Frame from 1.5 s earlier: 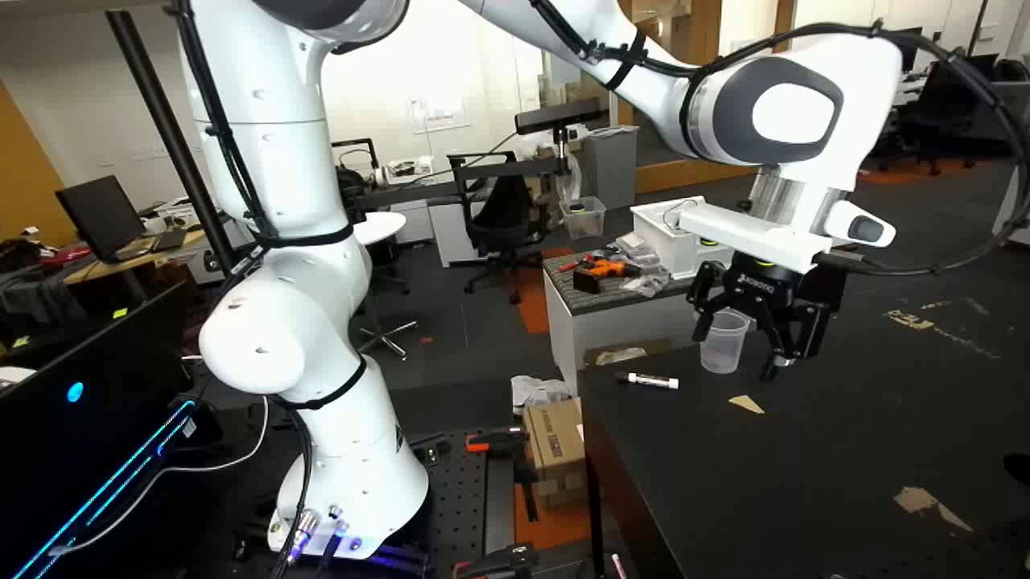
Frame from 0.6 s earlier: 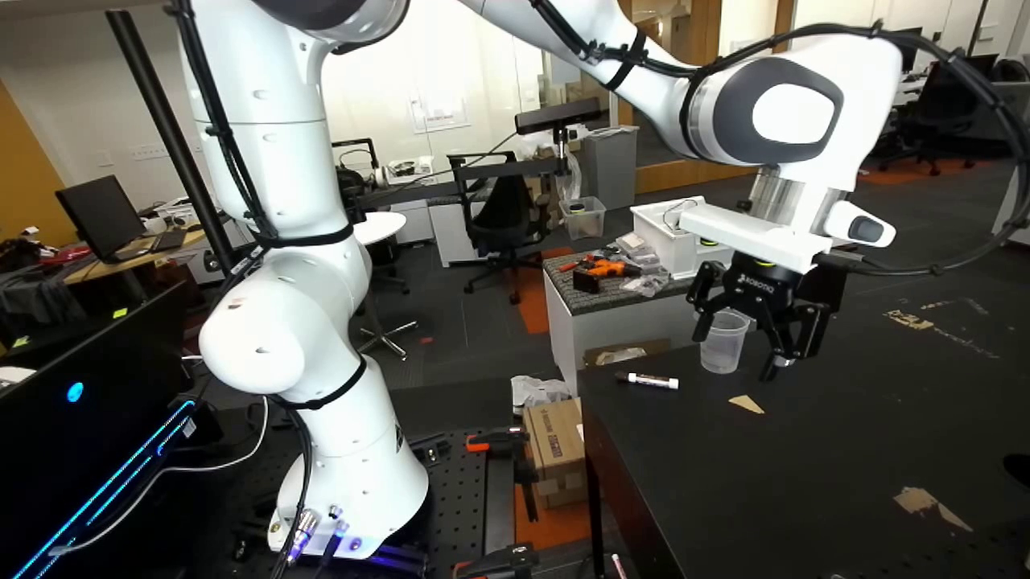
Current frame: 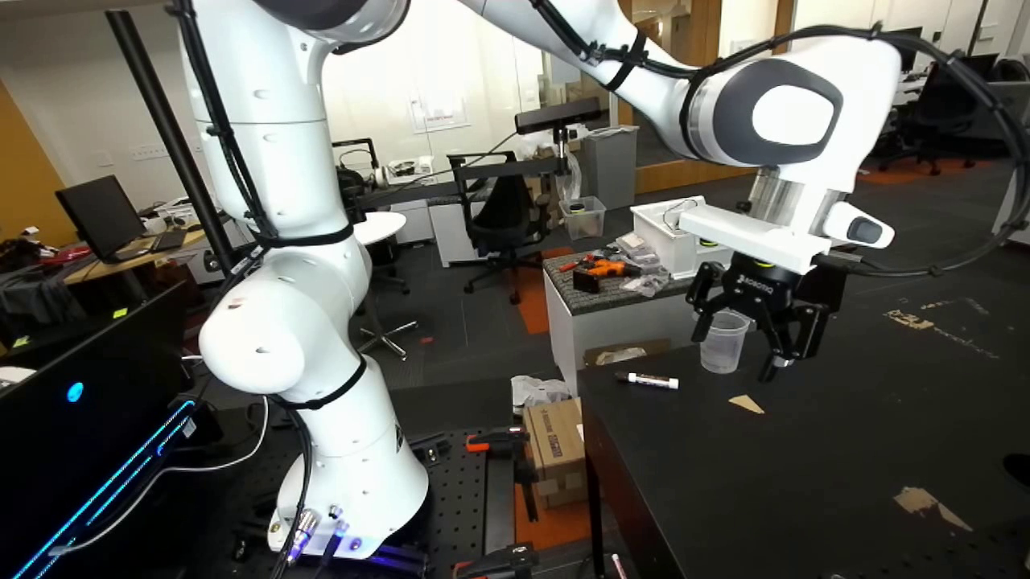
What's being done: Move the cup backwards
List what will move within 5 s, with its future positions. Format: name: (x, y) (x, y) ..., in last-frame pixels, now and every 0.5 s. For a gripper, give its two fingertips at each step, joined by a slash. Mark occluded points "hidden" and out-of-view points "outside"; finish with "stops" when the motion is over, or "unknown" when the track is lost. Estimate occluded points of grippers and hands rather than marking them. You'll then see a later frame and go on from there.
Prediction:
gripper: (764, 380)/(701, 344) (750, 367)/(689, 334) (748, 322)/(686, 298) (754, 321)/(696, 303) (752, 318)/(696, 305) (745, 310)/(692, 299) (767, 320)/(714, 309) (764, 326)/(714, 314) (761, 330)/(711, 318) (762, 336)/(712, 323) (767, 336)/(717, 324)

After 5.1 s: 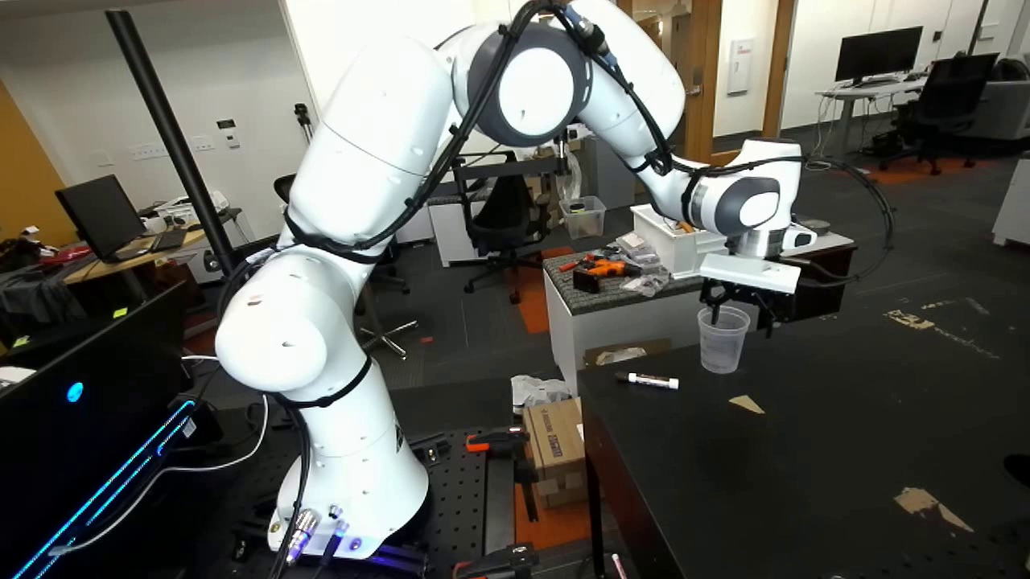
clear plastic cup: (723, 339) (723, 339) (725, 338) (730, 334) (735, 330) (754, 327) (776, 337) (780, 355) (779, 376) (785, 394) (791, 404)
gripper: (767, 335)/(717, 324) (759, 337)/(726, 329) (748, 334)/(745, 333) (753, 329)/(750, 329) (759, 323)/(757, 322) (784, 309)/(781, 309) (806, 327)/(804, 326) (808, 352)/(805, 350) (805, 378)/(803, 376) (811, 402)/(809, 400) (827, 420)/(825, 417)

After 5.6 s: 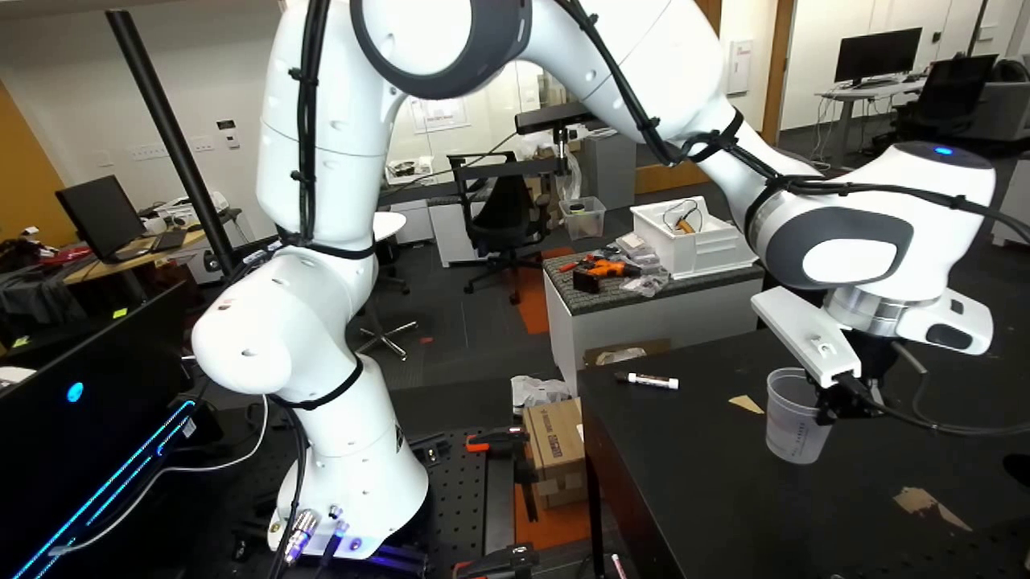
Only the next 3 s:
gripper: (826, 423)/(824, 421) (834, 435)/(814, 410) (848, 440)/(806, 389) (840, 410)/(796, 362) (799, 376)/(754, 338) (756, 356)/(712, 327) (747, 350)/(703, 323)

